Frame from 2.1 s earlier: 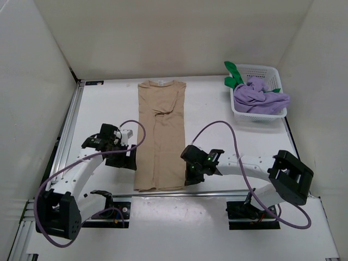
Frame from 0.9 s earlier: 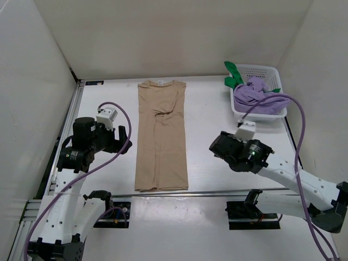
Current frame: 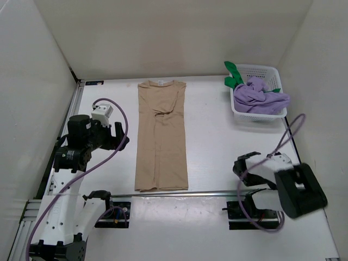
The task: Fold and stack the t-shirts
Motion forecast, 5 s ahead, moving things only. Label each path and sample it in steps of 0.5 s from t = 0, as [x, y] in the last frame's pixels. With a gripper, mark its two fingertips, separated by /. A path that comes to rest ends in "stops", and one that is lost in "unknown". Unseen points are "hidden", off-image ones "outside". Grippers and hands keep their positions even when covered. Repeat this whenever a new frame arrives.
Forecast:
robot's right gripper: [281, 172]/[295, 187] [281, 159]/[291, 173] [286, 160]/[293, 175] stops

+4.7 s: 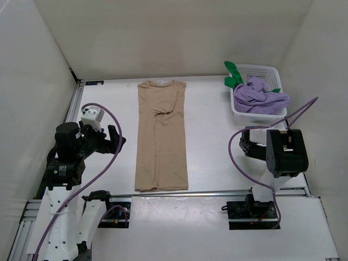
robot's left gripper: [106, 134]/[125, 138] [106, 134]/[125, 139] [106, 134]/[125, 139] [106, 133]/[125, 137] [105, 132]/[124, 136] [105, 128]/[124, 133] [107, 139]/[125, 145] [111, 137]/[128, 143] [112, 135]/[129, 141] [111, 135]/[129, 141] [123, 135]/[126, 136]

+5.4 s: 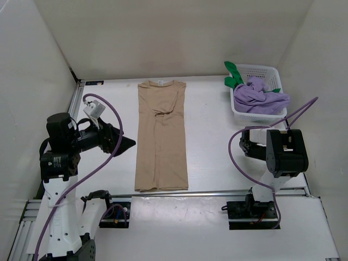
robot's left gripper: [123, 132]/[135, 141] [126, 133]/[133, 139] [129, 138]/[130, 138] [124, 134]/[135, 144] [124, 135]/[135, 144] [124, 135]/[135, 144] [123, 135]/[135, 144] [118, 136]/[131, 142] [116, 138]/[131, 144] [114, 141]/[130, 146] [114, 140]/[130, 144]

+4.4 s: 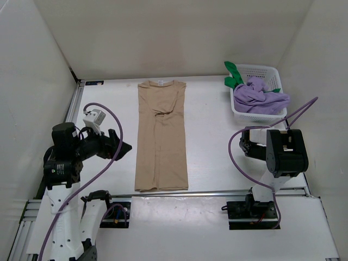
robot's left gripper: [116, 141]/[131, 146] [114, 140]/[130, 145] [111, 140]/[128, 144] [104, 142]/[123, 142] [99, 133]/[120, 135] [79, 121]/[104, 121] [95, 133]/[117, 136] [102, 138]/[122, 141] [106, 139]/[125, 141] [117, 148]/[134, 150] [128, 182]/[137, 181]
robot's right gripper: [286, 161]/[292, 176] [286, 161]/[292, 176] [286, 161]/[292, 176] [286, 161]/[292, 176] [286, 161]/[292, 176] [286, 161]/[292, 176] [286, 161]/[292, 176] [284, 150]/[291, 166] [218, 109]/[240, 118] [179, 137]/[198, 132] [183, 169]/[196, 169]

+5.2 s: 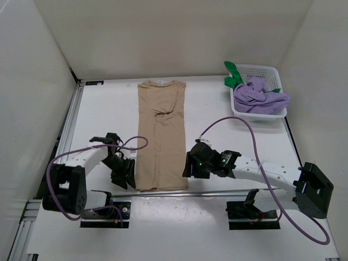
tan t-shirt: [162, 136] [162, 136] [162, 136] [162, 135] [162, 127] [162, 118] [162, 116] [162, 116] [161, 117] [161, 119] [162, 133]
robot's left gripper: [127, 189]/[136, 188] [129, 187]/[139, 186] [135, 187]/[140, 186] [137, 181]/[138, 181] [141, 148]/[142, 148] [142, 127]/[142, 127] [137, 121]/[140, 121] [126, 130]/[136, 129] [134, 148]/[140, 148] [136, 150]/[137, 150] [129, 164]/[135, 166]
robot's right gripper: [182, 174]/[193, 175] [179, 181]/[189, 182] [179, 185]/[187, 186] [184, 185]/[184, 185] [178, 149]/[178, 149] [182, 122]/[182, 122] [180, 118]/[184, 119] [181, 128]/[192, 130] [179, 146]/[183, 147] [181, 149]/[181, 149] [183, 170]/[183, 170]

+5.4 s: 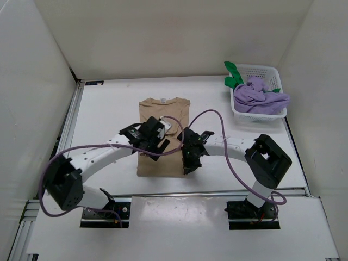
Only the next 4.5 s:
robot's left gripper: [141, 143]/[156, 155] [149, 140]/[163, 152] [147, 143]/[161, 154] [148, 136]/[162, 147] [138, 119]/[153, 127] [116, 114]/[137, 121] [128, 170]/[138, 172] [132, 175]/[141, 177] [136, 175]/[142, 176] [140, 175]/[141, 175]
robot's right gripper: [185, 173]/[185, 173] [183, 173]/[183, 173] [185, 174]/[185, 174] [185, 174]/[185, 174] [187, 175]/[187, 175] [180, 171]/[197, 173] [180, 169]/[195, 172] [181, 173]/[194, 176] [180, 175]/[190, 178] [185, 177]/[185, 177]

